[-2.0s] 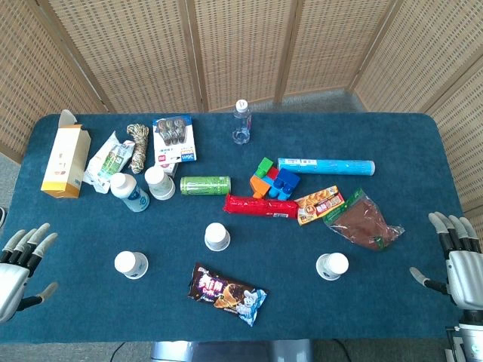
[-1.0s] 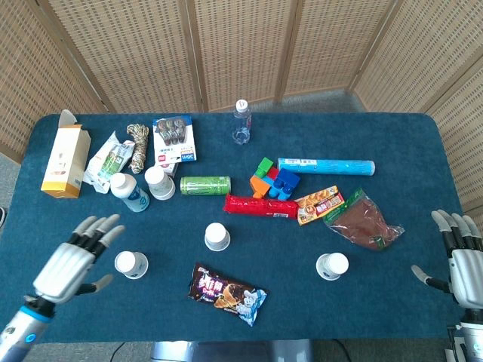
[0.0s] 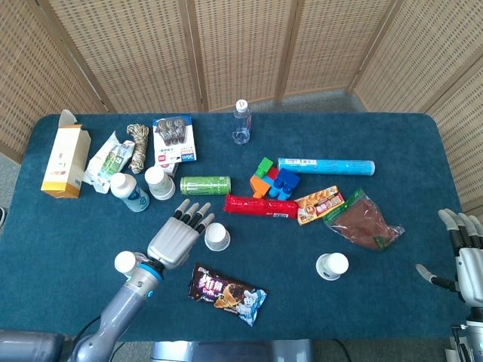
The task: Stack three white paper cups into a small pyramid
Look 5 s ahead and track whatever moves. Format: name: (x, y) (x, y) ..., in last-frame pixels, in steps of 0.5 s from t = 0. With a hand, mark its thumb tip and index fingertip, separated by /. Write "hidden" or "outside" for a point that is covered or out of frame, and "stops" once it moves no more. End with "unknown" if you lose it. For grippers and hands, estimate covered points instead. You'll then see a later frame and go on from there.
white paper cup: (217, 237) (217, 237) (217, 237) (217, 238) (224, 238) (243, 240) (255, 243) (255, 241) stops
left robot hand: (187, 256)/(213, 216) (201, 247)/(220, 212) (209, 244)/(226, 211) (212, 244)/(225, 221) (218, 244)/(230, 223) (236, 247)/(250, 225) (248, 250)/(263, 228) (248, 247)/(262, 225) (245, 247)/(262, 216) (216, 242)/(238, 207) (185, 245)/(211, 208)

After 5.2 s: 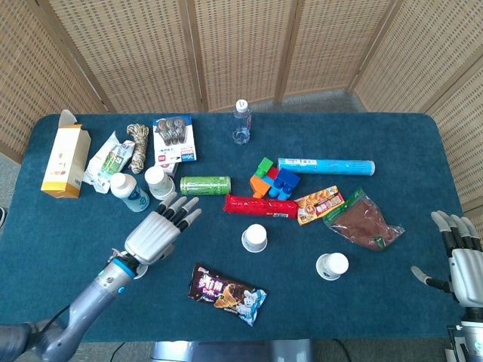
white paper cup: (131, 265) (131, 265) (131, 265) (131, 265) (132, 264) (138, 258) (158, 238) (188, 231) (216, 231) (226, 229) (230, 228)
left robot hand: (173, 247)/(200, 211) (141, 261)/(167, 224) (124, 274)/(149, 235) (115, 282)/(138, 243) (123, 276)/(143, 240) (133, 269)/(147, 241) (153, 249)/(166, 220) (182, 242)/(196, 212) (211, 242)/(225, 212) (221, 240)/(234, 210) (226, 239)/(239, 209)

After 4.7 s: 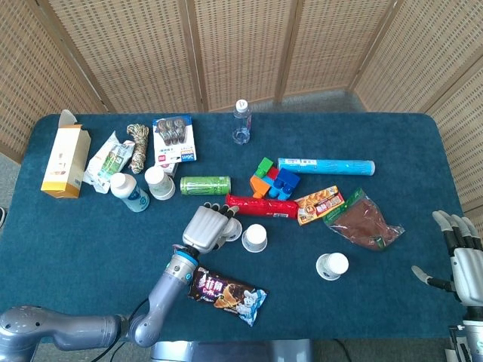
left robot hand: (224, 239)/(238, 209) (226, 239)/(240, 209) (221, 241)/(238, 204) (196, 238)/(216, 197) (158, 246)/(179, 205) (123, 259)/(141, 216) (83, 270)/(91, 223) (52, 275)/(51, 224) (46, 275)/(42, 222) stops
right robot hand: (413, 267)/(434, 213) (414, 267)/(435, 213) (414, 267)/(435, 213) (411, 269)/(431, 214) (408, 270)/(426, 215) (406, 271)/(422, 217) (403, 272)/(418, 218) (397, 275)/(408, 220) (380, 284)/(382, 229) (353, 292)/(345, 239) (338, 287)/(328, 244)

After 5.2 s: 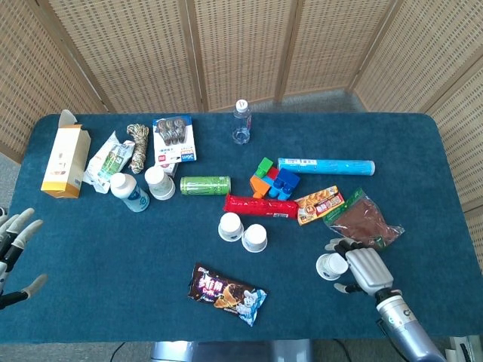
white paper cup: (332, 266) (331, 265) (315, 252) (279, 237) (240, 233) (238, 225) (245, 225) stops
right robot hand: (335, 285)/(326, 247) (333, 275)/(328, 251) (318, 265)/(312, 237) (282, 250)/(273, 221) (243, 247)/(231, 219) (240, 239)/(227, 210) (246, 240)/(232, 209) (246, 240)/(233, 210) (245, 242)/(230, 207) (244, 245)/(223, 198) (261, 230)/(244, 175)

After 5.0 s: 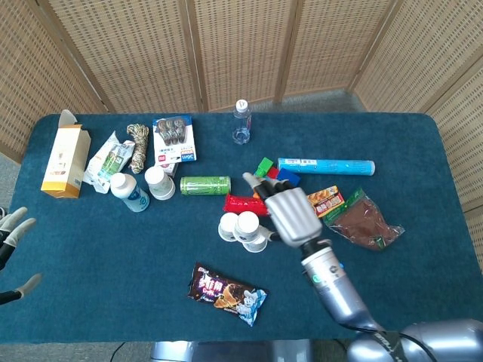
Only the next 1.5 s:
left robot hand: (40, 275)/(35, 220) (41, 280)/(36, 224) (42, 284)/(37, 229) (34, 284)/(26, 230)
right robot hand: (261, 230)/(244, 175) (323, 221)/(320, 164) (375, 234)/(387, 178) (397, 256)/(413, 202)

